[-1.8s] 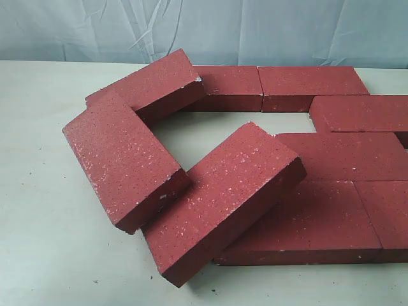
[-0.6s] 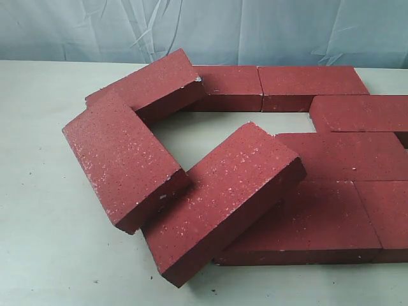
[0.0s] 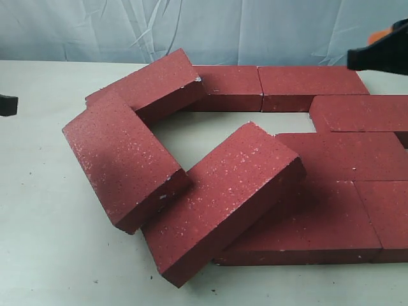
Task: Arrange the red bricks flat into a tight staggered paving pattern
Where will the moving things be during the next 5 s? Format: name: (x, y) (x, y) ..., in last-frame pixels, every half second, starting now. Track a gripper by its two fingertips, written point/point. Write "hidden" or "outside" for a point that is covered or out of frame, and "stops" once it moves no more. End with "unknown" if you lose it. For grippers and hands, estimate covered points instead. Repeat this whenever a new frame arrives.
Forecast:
red brick: (126, 163) (126, 163) (126, 163) (126, 163) (120, 168) (115, 172) (115, 172) (94, 150) (74, 150) (53, 155) (42, 159)
red brick: (222, 202) (222, 202) (222, 202) (222, 202) (220, 203) (216, 205) stops
robot's left gripper: outside (31, 129)/(32, 129) (50, 121)/(50, 121) (52, 119)/(52, 119) (51, 118)/(52, 118) (51, 117)/(51, 117) (51, 117)/(51, 117) (49, 108)/(49, 108) (27, 70)/(28, 70) stops
robot's right gripper: (366, 47)/(366, 47) (250, 65)/(250, 65) (182, 85)/(189, 85) (144, 117)/(177, 117) (139, 133)/(172, 132) (129, 135)/(163, 135) (123, 156)/(148, 154) (103, 130)/(127, 133) (52, 139)/(84, 138) (35, 158)/(67, 156) (46, 153)/(78, 150)

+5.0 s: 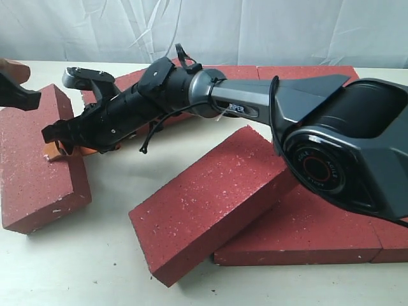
red brick: (42, 159) (43, 166) (45, 171) stops
red brick: (214, 204) (214, 204) (214, 204) (214, 204) (214, 204) (214, 204) (214, 204) (216, 202) (205, 175) (194, 152) (193, 150)
robot's left gripper: (28, 72)/(29, 72) (29, 73)/(29, 73) (34, 79)/(34, 79) (51, 99)/(51, 99) (90, 146)/(90, 146) (111, 242)/(111, 242) (119, 269)/(119, 270) (139, 246)/(139, 247) (131, 229)/(132, 229) (119, 155)/(119, 155) (124, 151)/(124, 151)
robot's right gripper: (46, 153)/(78, 150) (48, 138)/(91, 129) (148, 93)/(148, 93) (230, 73)/(230, 73) (304, 58)/(304, 58) (312, 126)/(312, 126) (287, 146)/(288, 146) (277, 148)/(277, 148) (268, 141)/(268, 141) (257, 128)/(257, 128) (256, 143)/(256, 142)

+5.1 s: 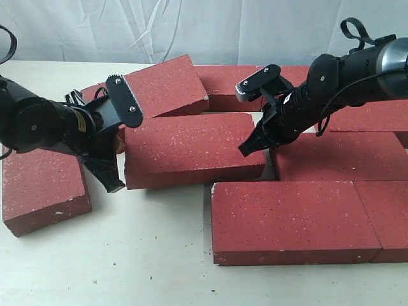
red brick: (193, 150) (187, 160) (187, 160) (187, 159) (187, 159) (187, 159) (187, 159) (189, 152) (194, 144) (201, 141) (209, 138)
red brick: (145, 100) (145, 100) (145, 100) (146, 98) (146, 96) (148, 94) (145, 93) (142, 93) (144, 93) (145, 92) (147, 90)
robot's left gripper: (125, 152)/(125, 152) (118, 141)/(118, 141) (115, 130)/(115, 130) (111, 152)/(111, 152) (122, 138)/(122, 138) (122, 112)/(122, 112) (97, 133)/(97, 133) (118, 171)/(118, 171) (124, 151)/(124, 151) (133, 144)/(133, 144) (146, 138)/(146, 139)
robot's right gripper: (256, 144)/(256, 144) (258, 143)/(259, 143) (235, 127)/(235, 126) (179, 185)/(179, 185) (176, 200)/(176, 200) (181, 194)/(181, 194) (180, 188)/(180, 188) (180, 176)/(180, 176) (193, 169)/(193, 169) (197, 169)/(197, 169) (201, 175)/(201, 175)

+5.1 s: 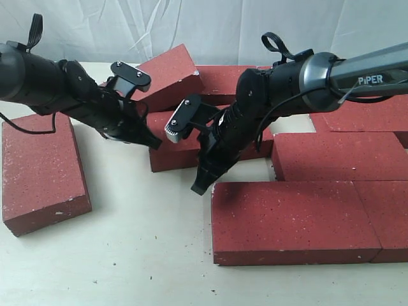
red brick: (210, 138) (210, 134) (209, 129) (207, 123) (206, 120) (206, 121) (207, 122) (211, 122) (214, 125) (217, 127) (225, 124)
red brick: (147, 89) (147, 87) (147, 83) (147, 78) (147, 76) stops
robot's left gripper: (147, 136)/(147, 137) (148, 129)/(148, 129) (138, 123)/(138, 123) (137, 118)/(137, 118) (138, 121)/(138, 121) (139, 126)/(139, 126) (146, 131)/(146, 131) (149, 129)/(149, 129) (149, 130)/(149, 130) (152, 132)/(152, 132) (165, 126)/(165, 126)
robot's right gripper: (201, 173)/(201, 173) (200, 166)/(200, 166) (198, 159)/(198, 159) (196, 147)/(196, 147) (195, 141)/(195, 141) (207, 151)/(207, 151) (233, 150)/(233, 150) (248, 141)/(248, 141) (256, 143)/(256, 143) (245, 146)/(245, 146) (241, 148)/(241, 148)

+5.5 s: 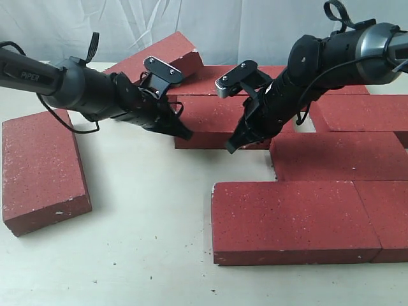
red brick: (45, 171) (45, 171) (45, 171) (45, 171) (45, 171) (45, 171) (45, 171) (45, 171) (45, 171) (48, 171) (64, 165)
red brick: (234, 122) (239, 123) (242, 123) (252, 123) (266, 122) stops
robot's left gripper: (175, 122)/(176, 122) (165, 128)/(165, 128) (173, 132)/(173, 132) (197, 130)/(197, 130) (209, 130)/(209, 130) (190, 132)/(190, 132) (136, 97)/(136, 98) (36, 99)/(37, 99) (6, 92)/(7, 92) (22, 118)/(22, 118) (17, 145)/(18, 145)
robot's right gripper: (240, 143)/(240, 143) (234, 152)/(234, 152) (246, 124)/(246, 124) (317, 90)/(317, 90) (317, 90)/(317, 90) (315, 90)/(315, 90) (280, 95)/(280, 95) (201, 150)/(201, 150) (121, 212)/(121, 212) (103, 235)/(103, 235) (113, 233)/(113, 233)

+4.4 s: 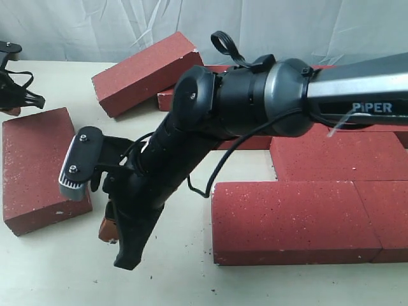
red brick: (45, 171) (60, 171) (77, 149) (77, 149) (77, 149) (77, 149) (77, 149) (85, 154) (121, 157) (135, 161) (137, 162)
robot's left gripper: (19, 113)/(19, 113) (19, 138)/(19, 138) (13, 151)/(13, 151) outside outside (1, 141)/(1, 141) (17, 142)/(17, 142) (26, 146)/(26, 146) (66, 151)/(66, 151) (64, 146)/(64, 146) (70, 156)/(70, 156)
robot's right gripper: (103, 236)/(103, 236) (106, 234)/(106, 234) (167, 175)/(167, 174) (170, 151)/(170, 151) (168, 150)/(168, 150) (170, 137)/(170, 136) (162, 145)/(162, 145) (152, 144)/(152, 144) (201, 151)/(201, 151) (231, 149)/(232, 149) (212, 146)/(212, 146)

